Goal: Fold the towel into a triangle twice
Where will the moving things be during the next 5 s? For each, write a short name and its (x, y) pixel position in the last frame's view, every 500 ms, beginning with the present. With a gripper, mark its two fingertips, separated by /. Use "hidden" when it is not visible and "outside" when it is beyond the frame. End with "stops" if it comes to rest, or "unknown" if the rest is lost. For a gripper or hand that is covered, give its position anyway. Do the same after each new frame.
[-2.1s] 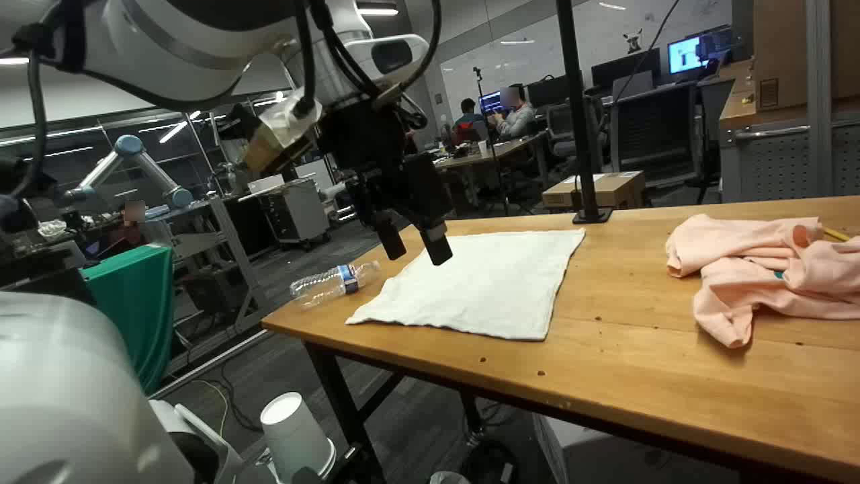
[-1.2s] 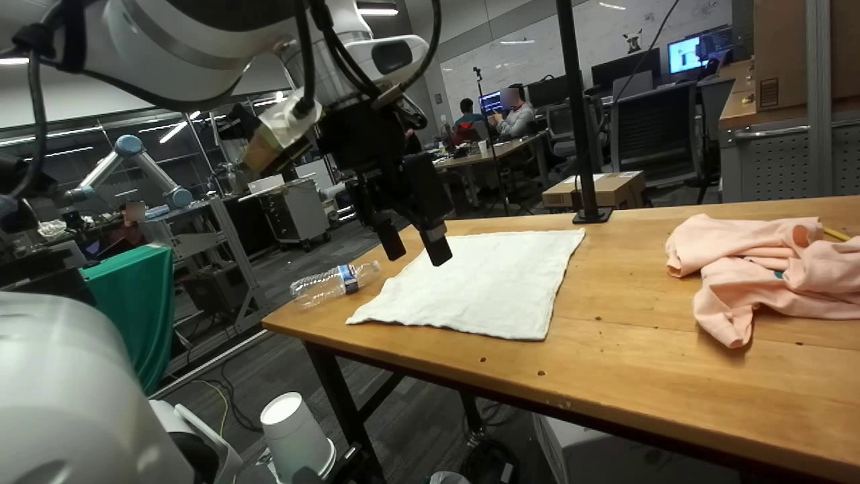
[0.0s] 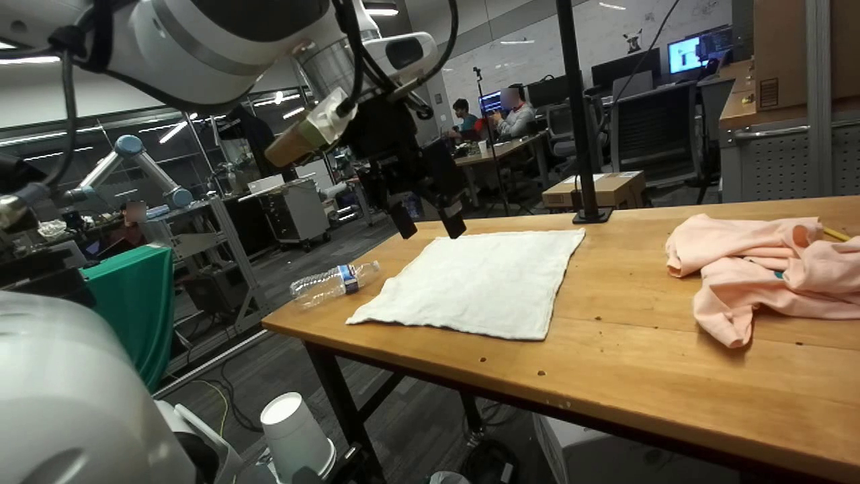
gripper: (460, 233)/(414, 235) (474, 195)/(429, 201) (483, 160)/(442, 170) (523, 140)/(483, 150) (563, 135)/(523, 146) (574, 175)/(534, 180) (573, 200)/(534, 203) (570, 216)/(531, 219) (564, 233)/(526, 234) (562, 243)/(524, 243) (550, 247)/(531, 247)

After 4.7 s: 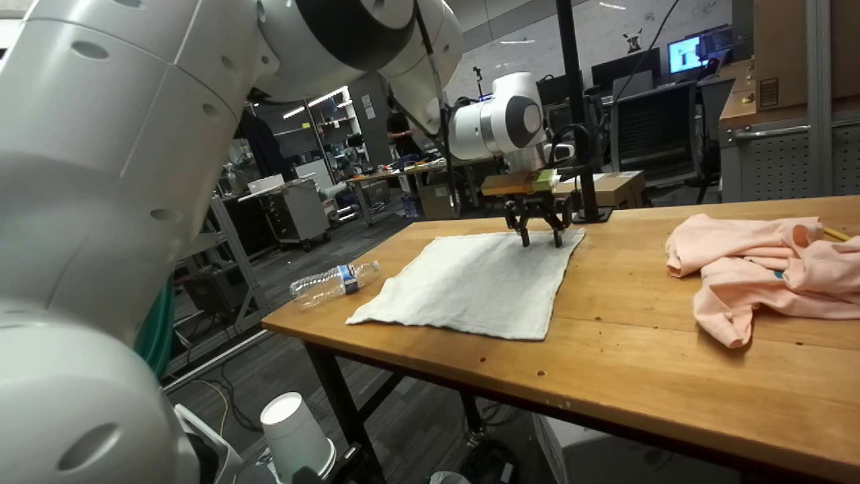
white towel: (480, 280) (477, 282) (472, 282) (464, 283) (451, 289) (432, 294) (411, 296) stops
gripper: (558, 245)/(528, 246) (539, 250)/(531, 250) (515, 241)/(513, 241) (469, 214)/(467, 215) (442, 242)/(440, 242) (383, 247)/(381, 248) (348, 253)/(343, 256) (354, 245)/(334, 260) (405, 224)/(375, 240) (474, 251)/(437, 255) (477, 305)/(441, 293)

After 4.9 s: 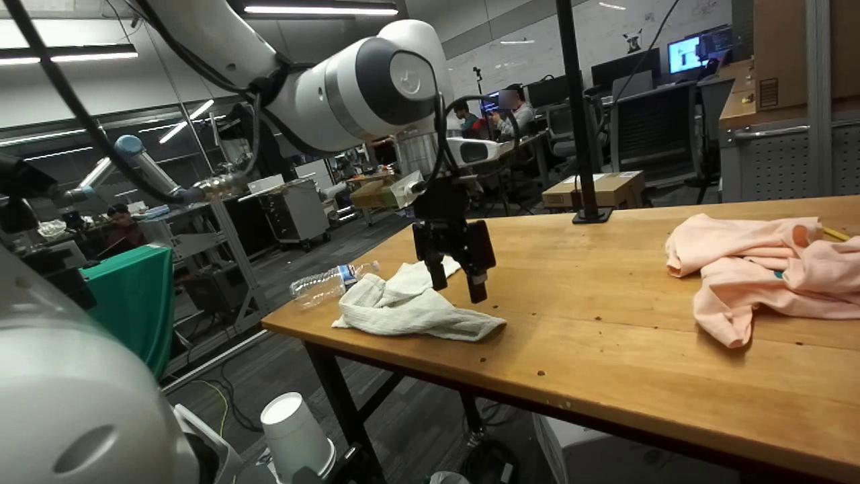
gripper: (480, 299)/(443, 289) (472, 316)/(435, 300) (482, 304)/(441, 292) (486, 321)/(442, 307) (488, 332)/(443, 319) (489, 346)/(445, 331) (487, 346)/(449, 333) (477, 340)/(458, 334) (468, 336)/(463, 335) (458, 291)/(453, 292) (422, 271)/(418, 273)

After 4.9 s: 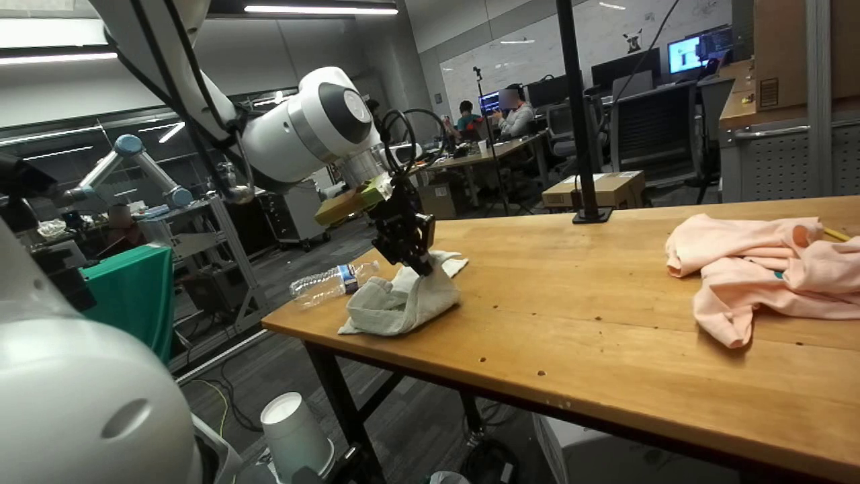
gripper: (428, 273)/(424, 274) (387, 267)/(383, 268) (368, 265)/(365, 267) (390, 256)/(387, 258) (407, 241)/(405, 243) (415, 260)/(411, 262) (421, 260)/(403, 267) (444, 236)/(415, 245) (476, 217)/(444, 224) stops

